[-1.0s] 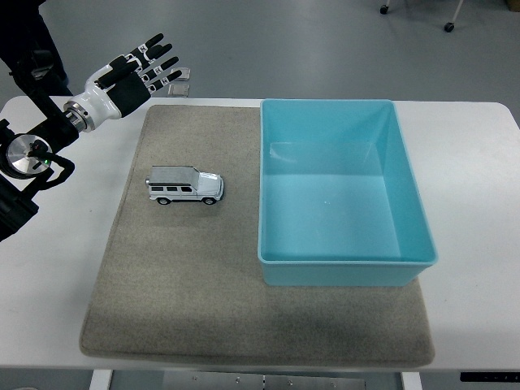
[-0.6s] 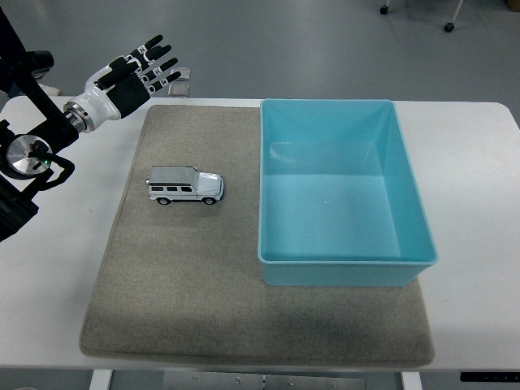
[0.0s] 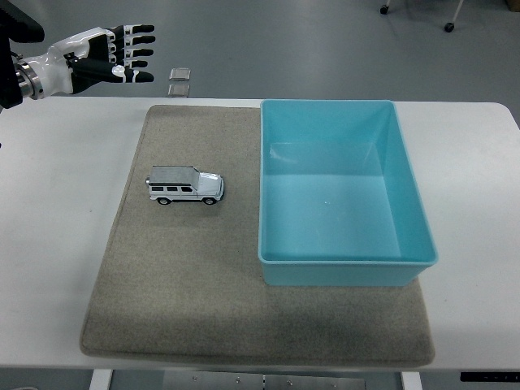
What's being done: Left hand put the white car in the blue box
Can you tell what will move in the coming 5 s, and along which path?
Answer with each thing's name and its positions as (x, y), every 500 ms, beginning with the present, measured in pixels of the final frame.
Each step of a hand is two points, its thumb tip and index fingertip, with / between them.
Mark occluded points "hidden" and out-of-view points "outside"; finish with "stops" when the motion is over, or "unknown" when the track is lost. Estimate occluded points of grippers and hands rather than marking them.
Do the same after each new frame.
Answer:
white toy car: (185, 184) (185, 184) (185, 184) (185, 184) (185, 184) (184, 183) (182, 180) (174, 147) (221, 88) (305, 135) (320, 164)
black and white robot hand: (152, 78)/(153, 28) (147, 112)/(161, 47) (158, 166)/(183, 99) (173, 189)/(201, 133) (181, 209)/(213, 156) (177, 202)/(204, 168) (178, 192)/(198, 168) (172, 156)/(189, 136) (218, 98)/(238, 76) (300, 143)/(323, 123) (314, 169)/(341, 145)

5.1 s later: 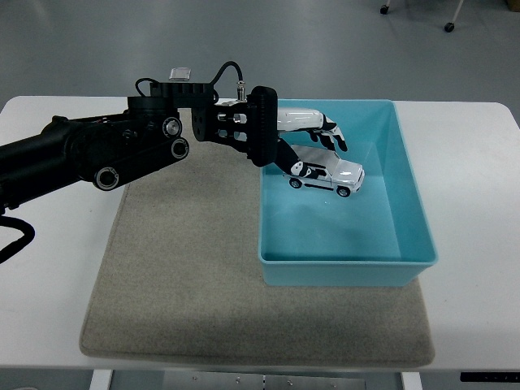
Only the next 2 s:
white toy car: (323, 171) (332, 198) stops
black and white robot hand: (317, 175)/(345, 149) (321, 159)/(356, 89) (256, 50)/(258, 8) (169, 34)/(170, 9) (131, 32)/(138, 15)

